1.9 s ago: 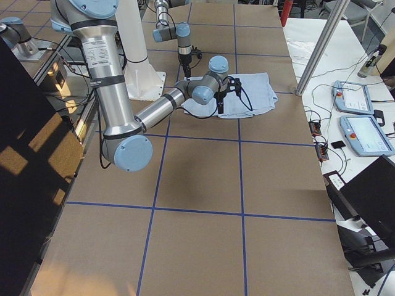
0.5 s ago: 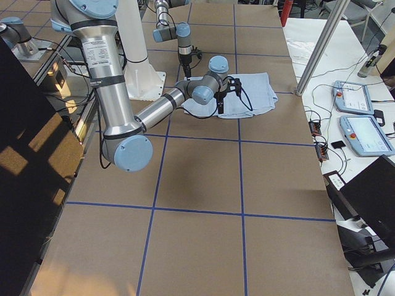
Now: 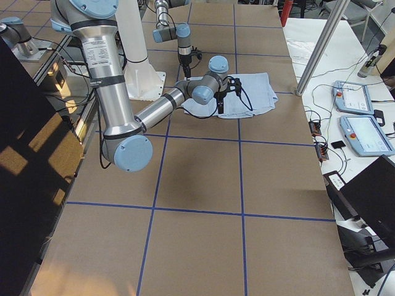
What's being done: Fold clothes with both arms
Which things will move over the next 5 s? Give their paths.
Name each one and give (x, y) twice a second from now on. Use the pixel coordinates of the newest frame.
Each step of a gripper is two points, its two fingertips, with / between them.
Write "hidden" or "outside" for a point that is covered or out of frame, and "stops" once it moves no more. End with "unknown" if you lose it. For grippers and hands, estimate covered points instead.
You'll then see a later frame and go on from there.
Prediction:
robot's right gripper: (219, 99)/(221, 113) (219, 99)/(220, 113) (218, 97)/(218, 111) (207, 92)/(202, 104) (194, 91)/(186, 101) (190, 96)/(182, 105) (190, 98)/(182, 107) (190, 100)/(182, 109) (188, 101)/(182, 108) (186, 103)/(184, 105) (186, 101)/(186, 101)

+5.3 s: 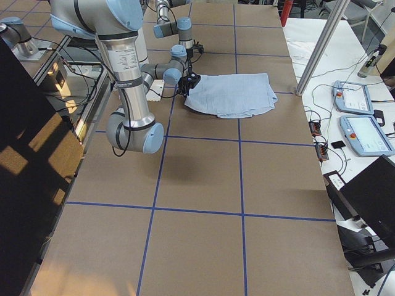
light blue garment: (230, 94) (223, 93) (215, 92) (207, 91) (212, 92) (216, 92) (219, 92) (221, 92) (223, 92) stops
robot's left gripper: (189, 78)/(189, 78) (183, 69)/(184, 69) (177, 61)/(177, 61) (174, 53)/(174, 53) (191, 56)/(191, 56) (207, 59)/(207, 60) (223, 65)/(223, 65) (234, 67)/(234, 67) (240, 68)/(240, 68) (240, 69)/(241, 69) (240, 57)/(244, 59)
robot's right gripper: (186, 97)/(186, 97) (182, 87)/(182, 87) (172, 75)/(172, 75) (174, 71)/(174, 71) (195, 73)/(195, 73) (212, 78)/(212, 78) (226, 81)/(225, 82) (232, 85)/(232, 85) (238, 87)/(238, 87) (242, 87)/(240, 89) (245, 79)/(239, 90)

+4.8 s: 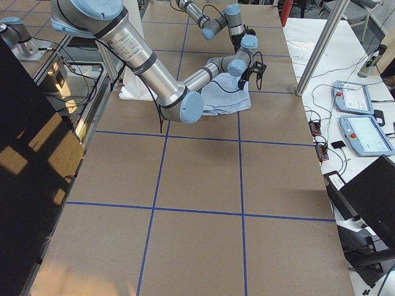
robot's left gripper: (240, 64)/(243, 65) (239, 47)/(242, 50) (238, 26)/(238, 30) outside/(233, 6) outside outside/(225, 0) outside/(221, 0) outside/(216, 1) stops
robot's right gripper: (246, 82)/(241, 89) (242, 80)/(239, 91) (245, 92)/(246, 103) (243, 119)/(248, 132) (233, 150)/(236, 168) (232, 163)/(232, 182) (230, 165)/(230, 184) (225, 171)/(224, 191) (220, 184)/(219, 205) stops

